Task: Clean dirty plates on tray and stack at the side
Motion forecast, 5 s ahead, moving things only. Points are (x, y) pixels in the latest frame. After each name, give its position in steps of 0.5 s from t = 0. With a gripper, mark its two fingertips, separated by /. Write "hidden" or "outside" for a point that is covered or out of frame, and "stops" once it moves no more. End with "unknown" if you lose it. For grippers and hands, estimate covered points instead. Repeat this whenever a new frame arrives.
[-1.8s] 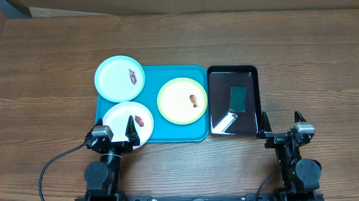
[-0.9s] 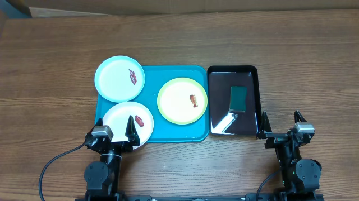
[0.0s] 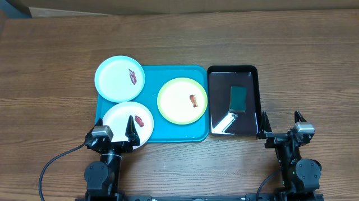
robot's left gripper: (102, 119)/(130, 116) (102, 118)/(130, 116) (101, 124)/(131, 122) (121, 114)/(148, 114) (143, 113)/(158, 111) (152, 109)/(166, 107) (156, 107)/(162, 106) (155, 107)/(160, 106) stops

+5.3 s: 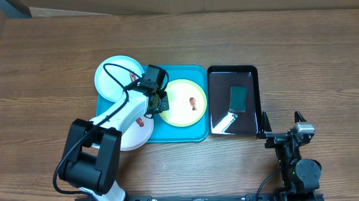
yellow plate: (182, 103) (182, 103) (182, 103) (182, 103) (180, 102) (173, 97) stops
robot's left gripper: (157, 106)/(157, 106) (157, 106)/(157, 106) (157, 106)/(157, 106) (157, 106)/(157, 106) (157, 106)/(157, 106) (149, 102)/(149, 102) stops
robot's right gripper: (264, 112)/(295, 112) (264, 112)/(295, 112) (264, 112)/(295, 112) (264, 112)/(295, 112) (264, 112)/(295, 112) (260, 114)/(290, 112) (270, 90)/(304, 92) (246, 83)/(263, 87) (232, 92)/(251, 93) (229, 96)/(249, 98) (229, 100)/(247, 102)

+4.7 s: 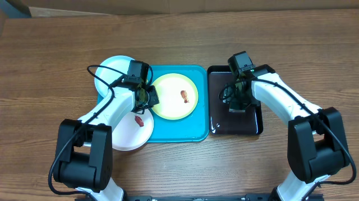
robot's left gripper: (150, 102)/(150, 102) (150, 102)/(150, 102) (150, 102)/(150, 102) (147, 103)/(152, 101) (150, 102)/(150, 102) (153, 102)/(153, 102) (155, 102)/(156, 101) (154, 97)/(158, 96) (153, 97)/(157, 96) (155, 97)/(155, 97) (157, 101)/(157, 101)
robot's right gripper: (229, 99)/(248, 101) (230, 100)/(247, 102) (236, 100)/(242, 101) (240, 97)/(240, 97) (242, 98)/(242, 98) (242, 97)/(242, 97) (241, 95)/(241, 95) stops

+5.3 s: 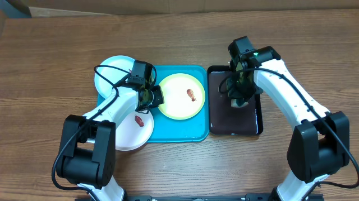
green sponge: (240, 95) (229, 79) (186, 77) hidden hidden (195, 100) (194, 99) (193, 99) (213, 97) (234, 95) (241, 98)
robot's right gripper: (239, 95)/(239, 95) (228, 78)/(228, 78) (191, 80)/(191, 80) (194, 87)/(194, 87) (197, 94)/(197, 94) (195, 96)/(195, 96) (194, 96)/(194, 96) (189, 97)/(189, 97) (178, 94)/(178, 94) (235, 87)/(235, 87) (241, 98)/(243, 98)

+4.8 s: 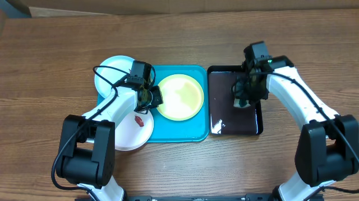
yellow plate: (179, 97) (179, 97) (179, 97) (180, 97) (181, 97) (178, 94) (188, 86) (198, 78) (208, 73) (216, 72) (221, 70)
robot's left gripper: (156, 102)/(157, 102) (155, 102)/(158, 101) (153, 103)/(160, 101) (156, 102)/(160, 101) (157, 102)/(158, 101) (154, 97)/(154, 97) (151, 73)/(151, 73) (170, 63)/(170, 63) (190, 66)/(190, 66) (201, 68)/(202, 69) (205, 68)/(205, 68)
robot's right gripper: (242, 96)/(242, 96) (232, 97)/(253, 99) (258, 71)/(281, 78) (264, 71)/(290, 80) stops

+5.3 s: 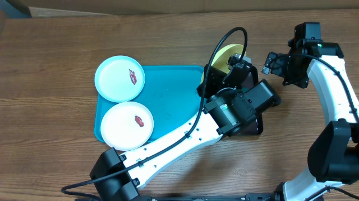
yellow plate: (223, 69) (218, 65) (147, 66) (77, 68) (51, 88) (60, 98) (68, 98) stops
light blue plate: (119, 79) (119, 79) (119, 79) (119, 79) (119, 79) (119, 79) (119, 79) (119, 79) (119, 79) (122, 76) (127, 73)
robot's left gripper: (206, 67)/(206, 67) (203, 63)/(203, 63) (187, 64)/(187, 64) (63, 67)/(63, 67) (36, 116)/(36, 116) (45, 119)/(45, 119) (48, 119)/(56, 106) (66, 80)/(77, 70) (88, 78)/(100, 72) (98, 83)/(101, 82) (114, 77)/(114, 77)

